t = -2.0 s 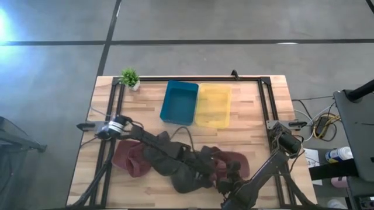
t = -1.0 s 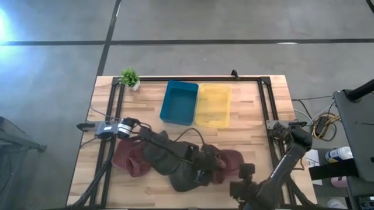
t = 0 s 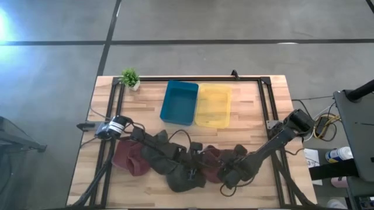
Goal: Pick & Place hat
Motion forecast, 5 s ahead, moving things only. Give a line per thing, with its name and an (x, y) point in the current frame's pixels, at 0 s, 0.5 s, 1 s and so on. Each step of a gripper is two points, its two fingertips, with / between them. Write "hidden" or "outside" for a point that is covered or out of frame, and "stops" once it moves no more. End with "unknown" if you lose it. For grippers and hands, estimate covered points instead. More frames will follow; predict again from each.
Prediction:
maroon cap: (220, 165) (221, 165) (221, 165) (221, 165) (221, 165) (219, 165) (217, 164) (215, 164) (213, 162) (211, 160) (209, 158)
robot's left gripper: (205, 164)/(204, 167) (208, 161)/(208, 165) (208, 165)/(207, 169) (208, 166)/(207, 170) (215, 154)/(215, 157) (206, 154)/(206, 157) (206, 154)/(206, 157) (205, 152)/(205, 155) (202, 131)/(202, 135) (202, 148)/(202, 151) (212, 157)/(212, 161)
robot's right gripper: (223, 163)/(227, 158) (228, 161)/(232, 154) (244, 179)/(244, 171) (240, 178)/(241, 170) (238, 177)/(238, 170) (236, 173)/(236, 168) (232, 169)/(232, 169) (230, 173)/(230, 172) (227, 171)/(227, 171) (226, 166)/(226, 166) (221, 160)/(221, 160)

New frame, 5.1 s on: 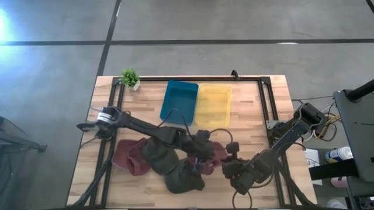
maroon cap: (208, 157) (206, 159) (205, 149) (206, 137) (209, 124) (212, 110) (216, 100) (213, 99) (212, 103) (212, 106) (216, 107)
robot's left gripper: (214, 155)/(214, 158) (213, 148)/(213, 152) (209, 134)/(209, 138) (185, 121)/(185, 125) (182, 127)/(183, 130) (182, 129)/(184, 132) (182, 129)/(184, 132) (183, 119)/(185, 122) (186, 114)/(188, 117) (191, 113)/(192, 116) (193, 114)/(194, 117)
robot's right gripper: (221, 161)/(221, 161) (222, 161)/(222, 161) (221, 158)/(221, 158) (221, 146)/(221, 145) (219, 135)/(220, 135) (213, 130)/(213, 130) (214, 111)/(214, 111) (211, 108)/(211, 108) (205, 113)/(206, 114) (212, 118)/(217, 120) (233, 117)/(240, 115)

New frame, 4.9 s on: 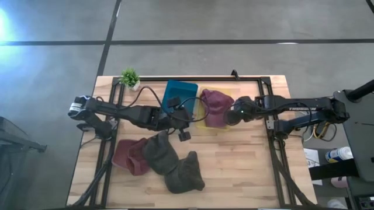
maroon cap: (216, 107) (216, 107) (206, 109) (203, 110) stops
maroon cap: (133, 157) (133, 157) (133, 157) (133, 157) (133, 157) (133, 157) (133, 156) (133, 156) (132, 163) (135, 163) (152, 141)
dark grey cap: (160, 153) (160, 153) (160, 153) (160, 153) (160, 153) (160, 153) (160, 153) (160, 154) (160, 157) (162, 158) (174, 152)
yellow plastic bin: (214, 109) (214, 109) (206, 111) (203, 111) stops
robot's left gripper: (193, 114)/(194, 117) (189, 119)/(190, 122) (188, 126)/(190, 129) (178, 131)/(179, 134) (145, 135)/(146, 138) (139, 140)/(140, 143) (138, 140)/(138, 143) (141, 136)/(141, 138) (142, 145)/(142, 147) (143, 149)/(143, 149) (150, 127)/(150, 127)
robot's right gripper: (233, 119)/(239, 118) (227, 109)/(232, 104) (212, 113)/(215, 107) (219, 116)/(221, 110) (221, 133)/(223, 126) (221, 139)/(223, 132) (220, 140)/(223, 133) stops

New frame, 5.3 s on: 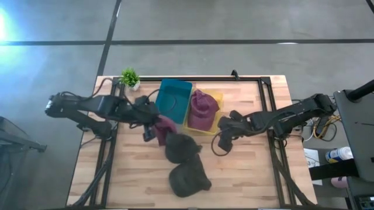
maroon cap: (162, 128) (186, 122) (203, 146) (218, 163) (221, 161) (222, 156) (223, 151) (222, 150) (221, 150) (221, 148) (224, 143)
dark grey cap: (182, 148) (195, 150) (196, 156) (199, 160) (201, 160) (201, 160) (202, 160) (202, 160) (203, 161) stops
robot's left gripper: (161, 120)/(161, 120) (175, 107)/(175, 107) (201, 133)/(201, 133) (223, 143)/(223, 143) (227, 142)/(227, 142) (226, 134)/(226, 136) (217, 134)/(217, 141) (199, 140)/(199, 147) (203, 146)/(202, 152) (205, 147)/(205, 154) (206, 137)/(205, 144)
robot's right gripper: (218, 135)/(221, 128) (220, 129)/(224, 123) (233, 137)/(235, 130) (243, 152)/(245, 146) (248, 161)/(250, 155) (242, 168)/(243, 161) (239, 170)/(241, 162) (236, 165)/(238, 158) (227, 163)/(229, 156) (226, 162)/(227, 157) (230, 156)/(230, 155)

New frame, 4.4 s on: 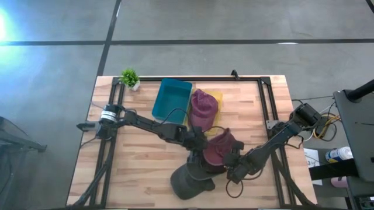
maroon cap: (220, 149) (223, 144) (227, 142) (229, 153) (228, 158) (228, 157) (230, 154) (234, 151) (238, 151) (240, 154) (240, 157)
robot's left gripper: (204, 147)/(204, 154) (207, 142)/(206, 149) (195, 114)/(197, 121) (207, 128)/(205, 136) (216, 142)/(213, 149) (218, 142)/(215, 148) (216, 148)/(215, 149) (218, 153)/(218, 153) (224, 146)/(224, 146) (224, 149)/(224, 149) (224, 150)/(224, 150)
robot's right gripper: (225, 162)/(226, 155) (230, 157)/(230, 157) (231, 145)/(231, 145) (234, 161)/(234, 161) (232, 163)/(232, 163) (230, 162)/(230, 161) (233, 161)/(232, 159) (238, 139)/(236, 135) (240, 154)/(236, 151) (243, 159)/(239, 159) (244, 163)/(239, 165)

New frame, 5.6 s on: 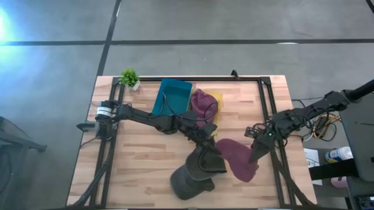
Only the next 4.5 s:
maroon cap: (239, 159) (238, 158) (231, 150) (224, 141) (216, 131) (216, 126) (217, 124) (214, 120) (211, 113) (208, 115)
robot's left gripper: (221, 153)/(221, 153) (221, 153)/(221, 153) (218, 155)/(218, 155) (215, 144)/(214, 144) (201, 132)/(201, 132) (200, 131)/(200, 131) (201, 128)/(201, 128) (202, 129)/(202, 130) (196, 123)/(199, 128) (184, 123)/(187, 129)
robot's right gripper: (249, 163)/(247, 165) (253, 164)/(252, 164) (256, 161)/(256, 160) (249, 157)/(250, 154) (238, 139)/(240, 134) (233, 137)/(232, 133) (231, 136)/(230, 134) (224, 126)/(224, 126) (219, 112)/(219, 112) (207, 111)/(207, 111)

